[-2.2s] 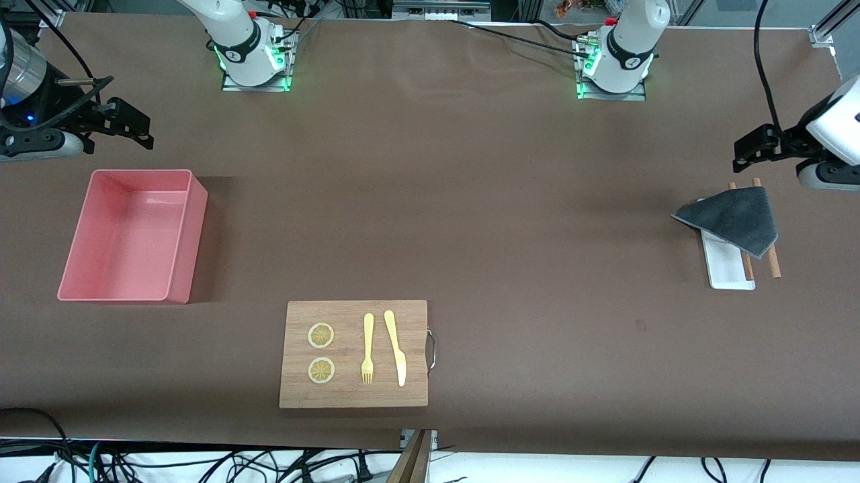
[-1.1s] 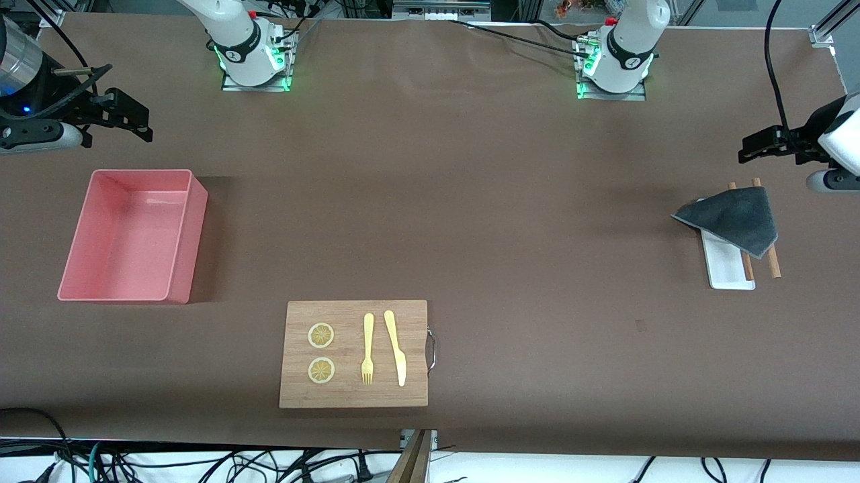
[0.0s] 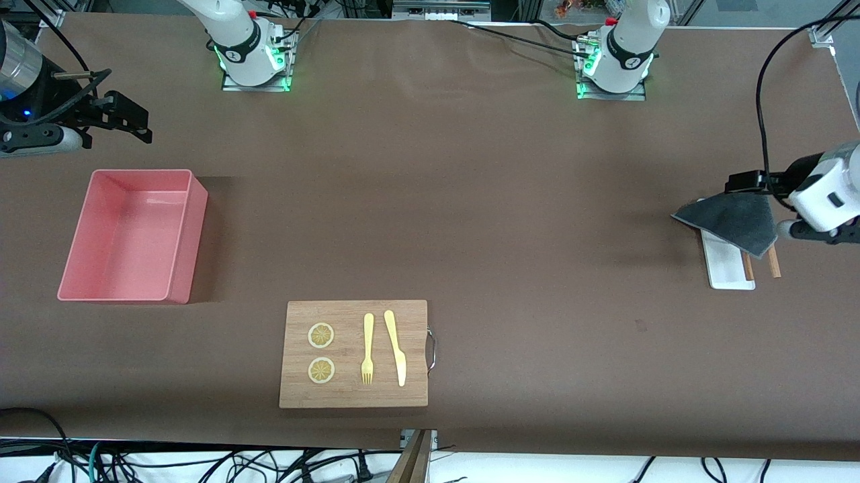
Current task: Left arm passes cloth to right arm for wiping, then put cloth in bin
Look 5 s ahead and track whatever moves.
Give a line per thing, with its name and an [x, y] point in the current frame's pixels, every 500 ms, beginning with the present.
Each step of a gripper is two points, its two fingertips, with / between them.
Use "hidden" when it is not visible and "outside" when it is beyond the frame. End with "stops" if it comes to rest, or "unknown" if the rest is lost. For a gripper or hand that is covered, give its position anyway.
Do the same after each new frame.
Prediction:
gray and pink cloth: [735, 217] [735, 217] [735, 217] [735, 217] [735, 217] [735, 217] [734, 219] [712, 209] [607, 195] [532, 173] [459, 150]
robot's left gripper: [728, 189]/[776, 194] [723, 217]/[763, 236] [728, 224]/[753, 253] [736, 227]/[757, 258] [740, 229]/[757, 255] [748, 233]/[756, 246] [761, 235]/[762, 236] [742, 197]/[743, 197] [630, 184]/[631, 184] [538, 167]/[539, 167] [468, 130]/[469, 130]
robot's right gripper: [93, 144]/[148, 139] [92, 144]/[147, 139] [92, 144]/[147, 139] [92, 144]/[147, 139] [92, 144]/[147, 139] [92, 144]/[147, 139] [92, 144]/[147, 139] [99, 153]/[153, 148] [115, 163]/[164, 158] [185, 161]/[220, 134] [252, 177]/[264, 129]

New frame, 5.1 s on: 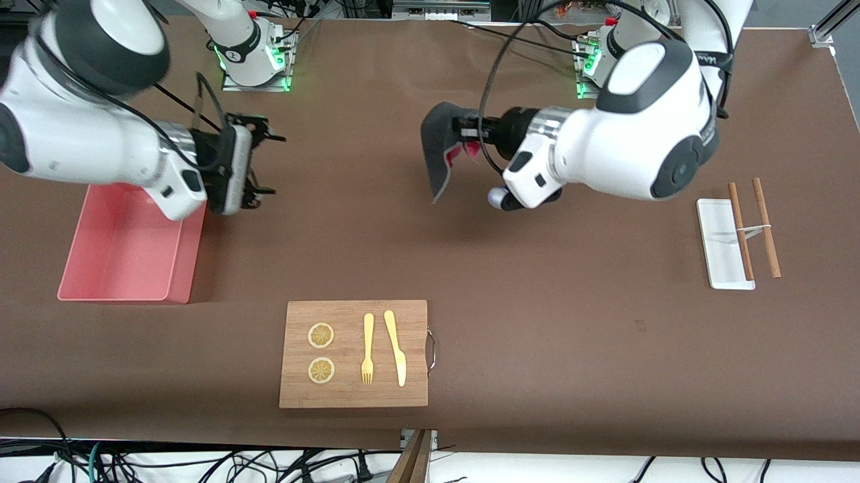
gray and pink cloth: [443, 145] [409, 154] [383, 168] [377, 186] [375, 184] [378, 177] [356, 175] [301, 183] [246, 192] [230, 214] [224, 240]
robot's left gripper: [454, 121]/[455, 121] [379, 126]/[380, 126] [375, 151]/[376, 150] [375, 159]/[376, 159] [371, 155]/[372, 155] [367, 150]/[368, 150] [368, 160]/[384, 154] [475, 185]/[516, 165] [626, 237]/[666, 209] [704, 246]/[751, 228] [716, 243]/[765, 234]
robot's right gripper: [274, 190]/[283, 142] [346, 200]/[353, 152] [352, 175]/[360, 125] [340, 154]/[347, 103] [361, 173]/[371, 123] [368, 169]/[374, 142] [354, 167]/[355, 164] [307, 166]/[308, 163] [234, 174]/[235, 172] [214, 192]/[216, 192] [224, 224]/[226, 223]

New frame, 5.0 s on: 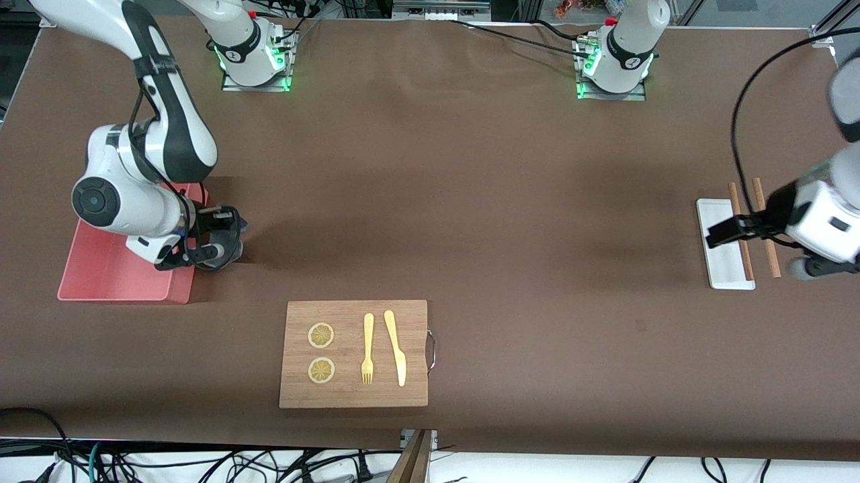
gray and pink cloth: [223, 241] [227, 250] [233, 257] [232, 261] [228, 258] [249, 252] [289, 246] [348, 241] [341, 249] [301, 258] [246, 252]
robot's left gripper: [711, 242]/[759, 233] [687, 204]/[736, 202] [689, 201]/[738, 200] [682, 192]/[731, 190] [687, 198]/[735, 195] [689, 200]/[737, 196] [689, 200]/[738, 197] [692, 201]/[740, 197] [692, 201]/[740, 197] [693, 201]/[741, 197] [702, 201]/[752, 196]
robot's right gripper: [224, 226]/[226, 226] [231, 236]/[233, 236] [236, 242]/[238, 242] [245, 250]/[247, 250] [232, 246]/[234, 246] [246, 242]/[248, 242] [304, 237]/[306, 237] [362, 229]/[364, 229] [349, 236]/[350, 237] [304, 247]/[306, 247] [229, 251]/[230, 251]

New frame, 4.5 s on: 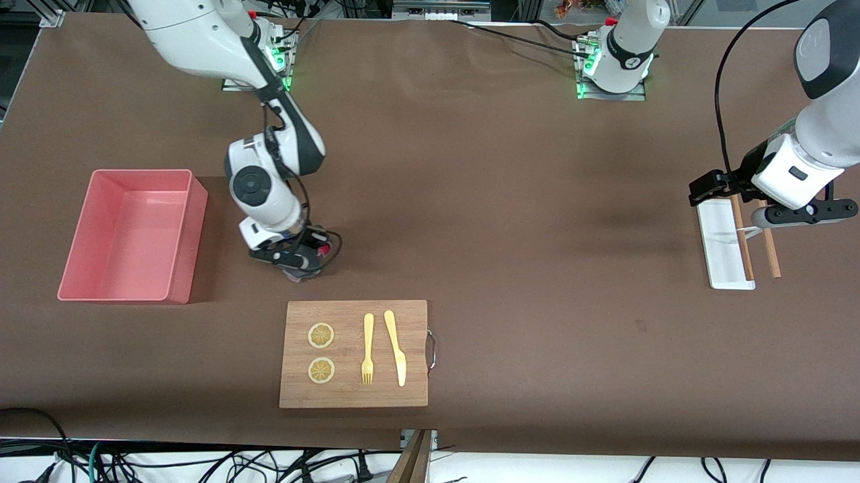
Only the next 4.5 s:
gray and pink cloth: [305, 259] [251, 252] [196, 246] [166, 245] [157, 248] stops
robot's right gripper: [309, 246]/[311, 246] [233, 251]/[235, 251] [201, 239]/[203, 239] [129, 222]/[131, 222] [112, 221]/[134, 218] [77, 222]/[123, 214] [53, 177]/[104, 168] [39, 156]/[94, 148] [92, 147]/[145, 142] [84, 146]/[139, 141]

